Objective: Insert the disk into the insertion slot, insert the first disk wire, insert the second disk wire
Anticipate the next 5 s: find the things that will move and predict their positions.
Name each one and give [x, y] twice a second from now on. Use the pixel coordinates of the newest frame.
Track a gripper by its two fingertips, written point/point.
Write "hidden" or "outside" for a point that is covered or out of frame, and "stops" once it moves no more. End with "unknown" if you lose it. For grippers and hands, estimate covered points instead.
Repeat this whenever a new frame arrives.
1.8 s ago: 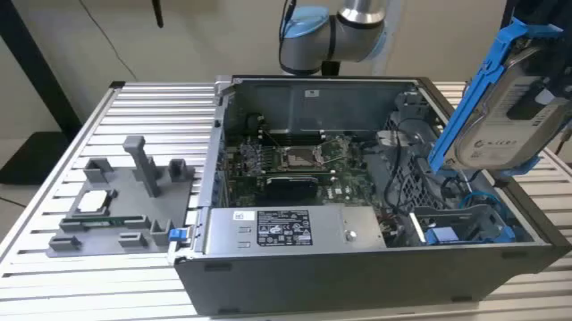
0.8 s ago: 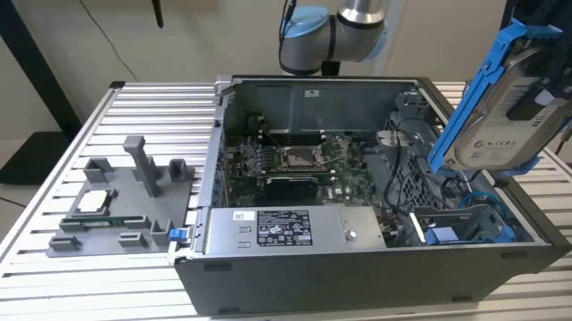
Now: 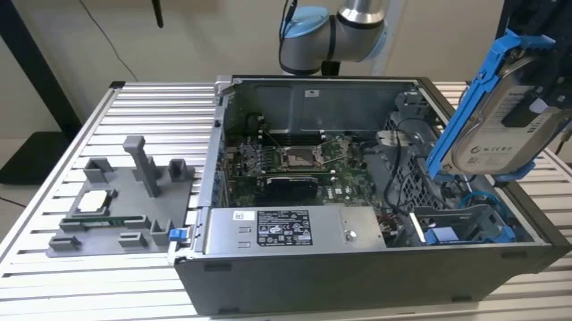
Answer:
hard disk in blue caddy: [501, 113] [499, 119] [497, 124] [495, 130] [492, 135] [488, 140] [486, 146] [483, 152] [480, 158] [478, 164] [476, 168]
gripper: [504, 119]/[504, 119] [503, 124]/[503, 124] [503, 129]/[503, 129] [501, 136]/[501, 136] [498, 141]/[498, 141] [495, 146]/[495, 146] [493, 152]/[493, 152] [492, 157]/[492, 157] [489, 163]/[489, 163] [487, 167]/[487, 167] [485, 171]/[485, 171]

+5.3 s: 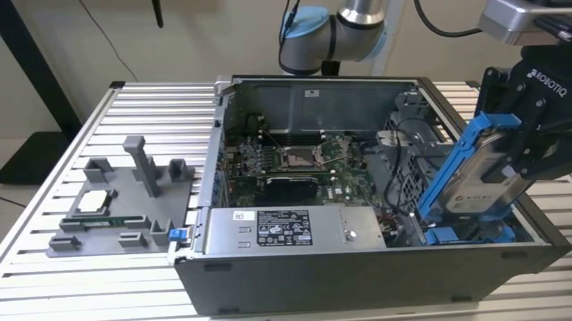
hard disk in blue caddy: [475, 170] [473, 173] [472, 176] [471, 179] [469, 181] [468, 183] [466, 187] [464, 191] [464, 193] [457, 210] [450, 227]
gripper: [484, 173]/[484, 173] [482, 177]/[482, 177] [481, 179]/[481, 179] [479, 181]/[479, 181] [478, 182]/[478, 182] [475, 185]/[475, 185] [473, 189]/[473, 189] [471, 194]/[471, 194] [466, 180]/[482, 204] [461, 160]/[499, 214] [463, 153]/[503, 207]

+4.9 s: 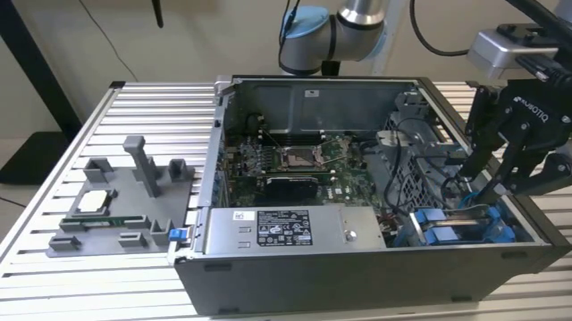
gripper: [463, 154]/[503, 208] [461, 147]/[500, 200] [457, 139]/[495, 190] [452, 132]/[487, 180] [448, 132]/[482, 180] [446, 132]/[477, 179] stops

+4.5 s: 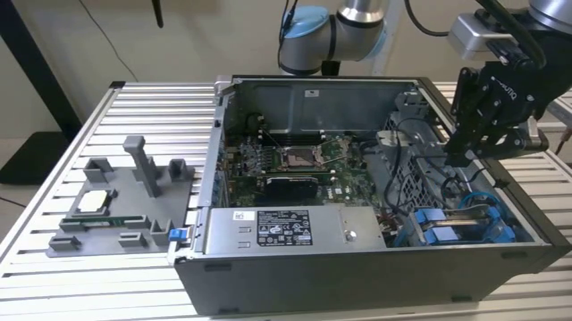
black disk wire: [432, 160] [432, 160] [432, 160] [432, 160] [432, 161] [433, 161] [436, 163] [439, 165] [441, 166] stops
gripper: [447, 128]/[475, 177] [447, 129]/[475, 178] [454, 158]/[454, 158] [454, 158]/[454, 158] [454, 159]/[454, 159] [457, 161]/[457, 161] [463, 165]/[463, 165] [467, 169]/[467, 169] [470, 173]/[470, 173] [471, 177]/[471, 177] [472, 183]/[472, 183]

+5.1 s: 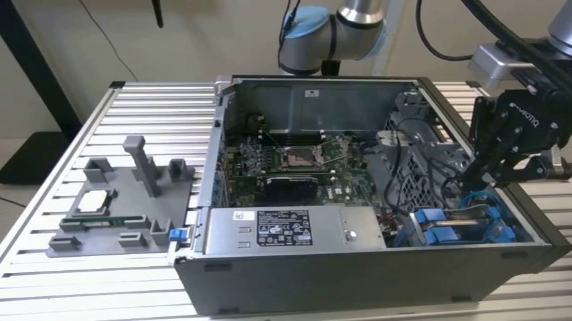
gripper: [472, 183]/[472, 183] [471, 188]/[471, 188] [470, 191]/[470, 191] [470, 192]/[470, 192] [470, 192]/[470, 192] [470, 192]/[470, 192] [473, 194]/[473, 194] [475, 197]/[475, 197] [476, 200]/[476, 200] stops

